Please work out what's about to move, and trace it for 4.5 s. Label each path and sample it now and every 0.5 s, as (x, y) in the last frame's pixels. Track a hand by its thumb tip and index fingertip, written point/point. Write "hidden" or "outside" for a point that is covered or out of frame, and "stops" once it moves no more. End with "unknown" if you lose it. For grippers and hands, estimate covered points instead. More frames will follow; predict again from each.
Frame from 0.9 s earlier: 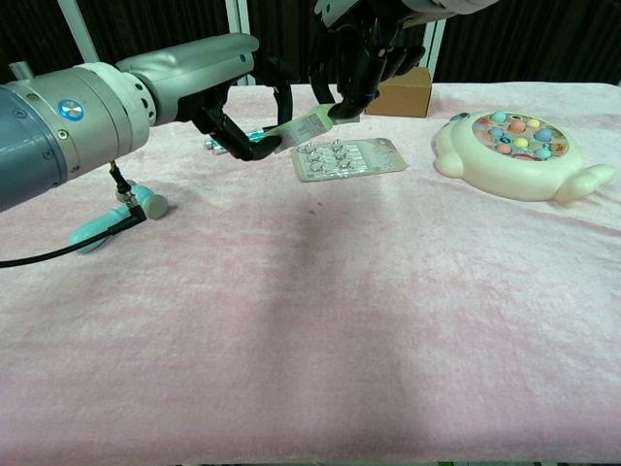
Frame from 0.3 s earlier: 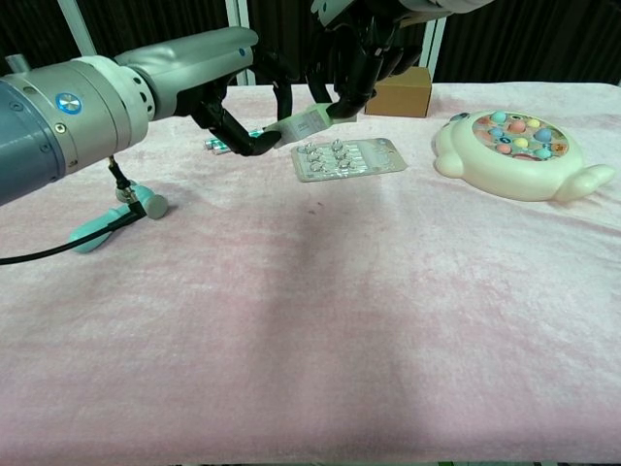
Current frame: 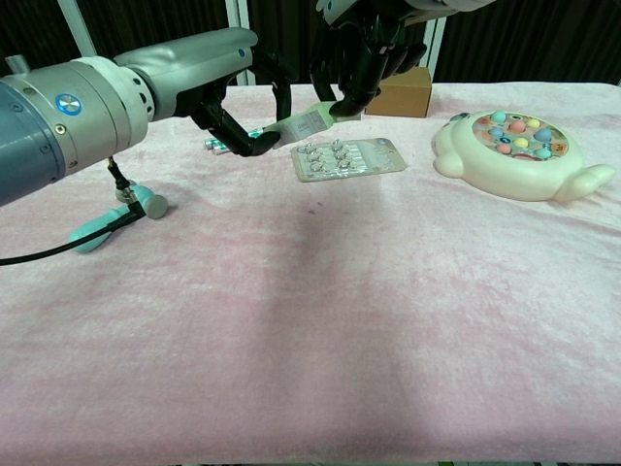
green sticky note pad: (296, 127) (292, 120) (249, 98) (210, 115) (192, 163) (194, 209) (204, 228) stops
green sticky note strip: (337, 112) (343, 109) (385, 91) (436, 109) (445, 172) (429, 231) (427, 263) (427, 269) stops
left robot hand: (278, 136)/(283, 120) (270, 126)/(276, 111) (226, 98)/(231, 84) (188, 113)/(194, 101) (172, 159)/(178, 149) (176, 205)/(183, 196) (181, 237)/(203, 204) (176, 215)/(208, 149) (80, 106)/(100, 31) outside
right robot hand: (332, 111)/(329, 102) (340, 109)/(337, 99) (391, 89)/(388, 80) (443, 107)/(439, 98) (451, 172)/(448, 163) (435, 234)/(434, 224) (444, 262)/(422, 237) (475, 227)/(441, 183) (587, 134)/(571, 109) outside

